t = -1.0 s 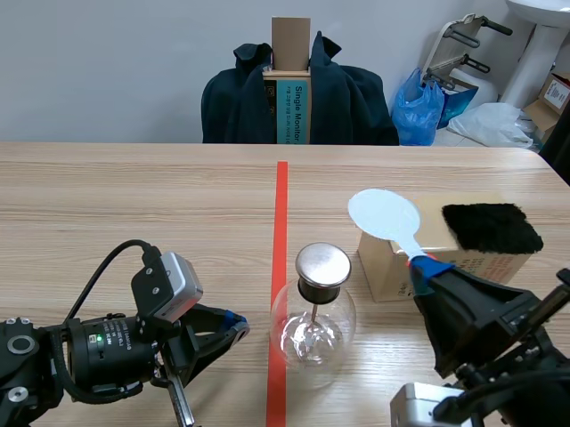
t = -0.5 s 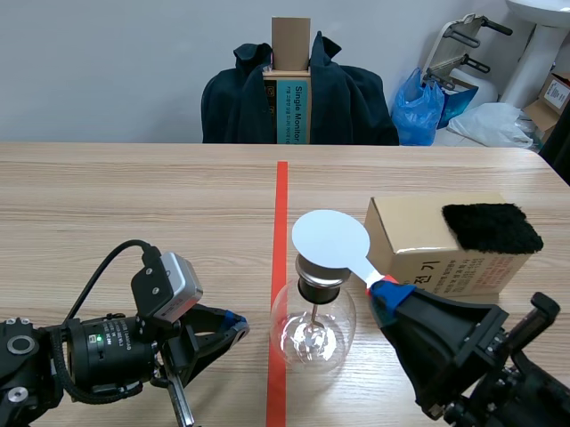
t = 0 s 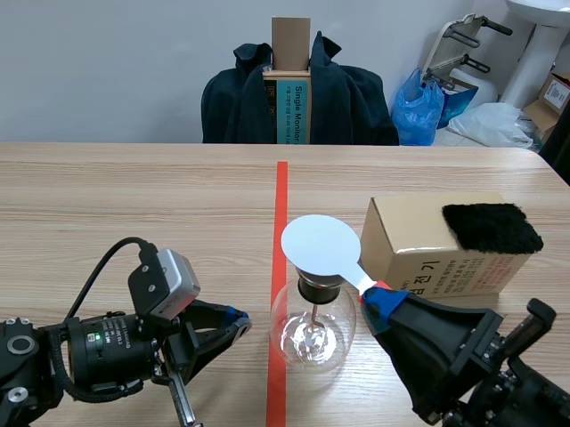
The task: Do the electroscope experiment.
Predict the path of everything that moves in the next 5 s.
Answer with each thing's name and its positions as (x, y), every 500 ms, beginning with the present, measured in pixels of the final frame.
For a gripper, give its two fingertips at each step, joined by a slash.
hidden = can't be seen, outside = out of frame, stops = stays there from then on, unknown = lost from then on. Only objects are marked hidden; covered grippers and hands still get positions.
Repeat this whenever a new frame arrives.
white plastic paddle with red tape: (330, 254) (368, 233) (372, 231) (377, 229) (343, 246) (327, 255) (347, 248) (385, 235) (423, 223) (423, 232) (424, 233)
robot's left gripper: (243, 318)/(243, 318) (243, 318)/(243, 318) (243, 318)/(243, 318) (243, 318)/(243, 318) (243, 318)/(243, 318) (243, 318)/(243, 318) (243, 318)/(243, 318) (243, 318)/(243, 318) (211, 315)/(211, 315) (105, 285)/(118, 318) (64, 247)/(106, 347)
robot's right gripper: (368, 308)/(368, 307) (397, 282)/(397, 281) (448, 259)/(449, 257) (413, 272)/(413, 271) (374, 301)/(375, 300) (362, 314)/(363, 313) (386, 290)/(386, 289) (449, 261)/(449, 260) (449, 255)/(449, 254) (429, 265)/(429, 263) (422, 291)/(464, 223)

